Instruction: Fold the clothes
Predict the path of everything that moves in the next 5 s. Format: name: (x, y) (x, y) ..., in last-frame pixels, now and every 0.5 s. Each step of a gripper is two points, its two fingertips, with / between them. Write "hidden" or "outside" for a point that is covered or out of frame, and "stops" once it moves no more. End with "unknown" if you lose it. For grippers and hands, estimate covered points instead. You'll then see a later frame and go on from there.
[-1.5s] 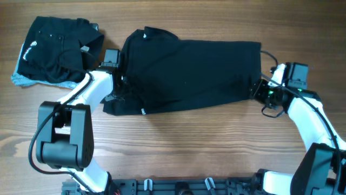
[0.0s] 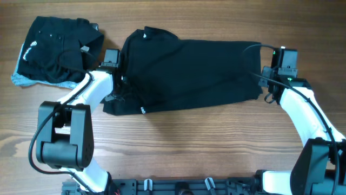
robot's right gripper: (275, 74)/(278, 75) (252, 104)/(262, 108) (254, 100)/(258, 102) (246, 97)/(257, 101) (263, 95)/(263, 95) (272, 75)/(272, 75) (282, 73)/(289, 74) (250, 90)/(259, 93) (262, 96)/(267, 98) (259, 90)/(268, 95) (254, 98)/(254, 98)

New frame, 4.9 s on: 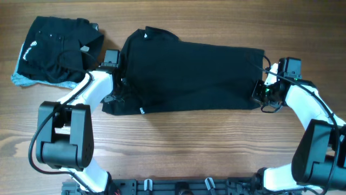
black polo shirt: (184, 76) (185, 78) (185, 79) (185, 80) (185, 81) (185, 83) (186, 91) (186, 97) stops
robot's left gripper: (117, 97)/(128, 94) (116, 99)/(127, 96) (115, 99)/(127, 96) (115, 99)/(127, 95) (113, 79)/(127, 76) (123, 101)/(123, 100) (121, 113)/(121, 112) (113, 104)/(122, 100) (130, 48)/(144, 47) (142, 45)/(146, 45) (142, 49)/(146, 49)
robot's right gripper: (252, 95)/(253, 95) (266, 107)/(279, 115) (252, 98)/(254, 100) (260, 104)/(274, 114) (255, 75)/(264, 82) (253, 95)/(262, 102) (254, 120)/(254, 121) (268, 91)/(286, 105) (267, 61)/(285, 73) (264, 56)/(280, 68) (262, 51)/(278, 61)

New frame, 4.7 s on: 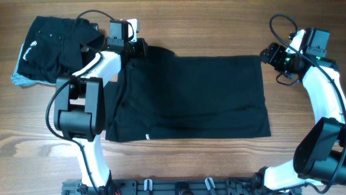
black polo shirt: (186, 97) (186, 96) (186, 96) (186, 97) (186, 100) (185, 107) (185, 110) (185, 110) (185, 111) (196, 105) (200, 102)
robot's left gripper: (141, 46)/(147, 45) (144, 48)/(145, 48) (141, 45)/(141, 45) (140, 48)/(140, 48) (131, 64)/(131, 64) (124, 97)/(124, 97) (121, 108)/(126, 106) (119, 104)/(132, 100) (127, 115)/(127, 115) (116, 115)/(132, 106) (117, 95)/(136, 86)
robot's right gripper: (262, 52)/(278, 63) (266, 47)/(279, 55) (256, 52)/(268, 58) (252, 56)/(253, 56) (269, 58)/(269, 58) (275, 89)/(275, 89) (275, 92)/(275, 92) (272, 91)/(289, 101) (253, 99)/(267, 109) (270, 94)/(271, 95) (263, 80)/(264, 80)

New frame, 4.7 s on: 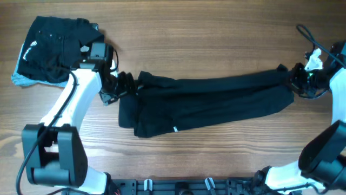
black polo shirt: (201, 102) (199, 102) (192, 103) (185, 104) (182, 104) (185, 105) (188, 106) (177, 96) (169, 88) (176, 91) (176, 91)
robot's left gripper: (117, 99)/(135, 90) (119, 95)/(139, 86) (125, 89)/(135, 84) (117, 92)/(137, 83) (116, 99)/(136, 91) (117, 98)/(140, 89) (137, 99)/(156, 97) (149, 108)/(149, 108) (163, 73)/(164, 73) (193, 88)/(206, 89) (149, 70)/(149, 70)
robot's right gripper: (282, 82)/(283, 82) (277, 80)/(278, 81) (230, 80)/(231, 81) (195, 91)/(206, 92) (211, 108)/(211, 108) (205, 93)/(205, 93) (227, 87)/(227, 87) (227, 86)/(227, 86) (227, 86)/(227, 86) (224, 83)/(229, 85) (198, 68)/(201, 68)

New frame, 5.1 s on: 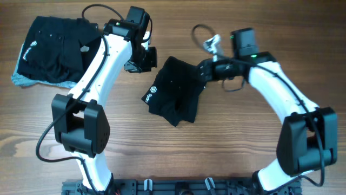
black polo shirt: (176, 91) (178, 91) (180, 91) (179, 90) (179, 90) (179, 89) (177, 88) (178, 88) (180, 87) (182, 86) (127, 61)
robot's left gripper: (149, 70)/(150, 70) (157, 84)/(160, 83) (161, 97)/(162, 97) (152, 89)/(155, 88) (149, 94)/(154, 92) (146, 75)/(146, 75) (134, 88)/(150, 83) (147, 105)/(164, 91) (156, 100)/(166, 83) (172, 89)/(174, 88) (132, 57)/(132, 57)
robot's right gripper: (189, 75)/(192, 75) (208, 77)/(208, 77) (210, 102)/(210, 102) (199, 75)/(199, 75) (204, 97)/(205, 97) (196, 70)/(197, 70) (190, 99)/(190, 99) (190, 88)/(191, 88) (189, 89)/(189, 89) (189, 90)/(189, 90) (204, 63)/(205, 63)

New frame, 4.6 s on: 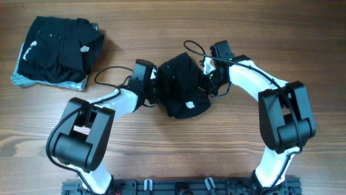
black polo shirt: (182, 86) (113, 55) (69, 42) (65, 45) stops
robot's left gripper: (172, 88)/(172, 88) (113, 41)/(114, 40) (53, 59)/(64, 41) (35, 76)/(52, 56) (123, 84)/(150, 91) (127, 80)/(156, 90) (127, 80)/(156, 90) (127, 80)/(156, 89) (127, 80)/(156, 89) (126, 84)/(155, 93) (75, 81)/(109, 80)
robot's right gripper: (189, 90)/(189, 90) (204, 63)/(205, 64) (204, 65)/(205, 65) (204, 66)/(208, 67) (219, 69)/(237, 67) (219, 69)/(245, 66) (238, 52)/(267, 59) (241, 95)/(270, 92) (238, 101)/(265, 99) stops

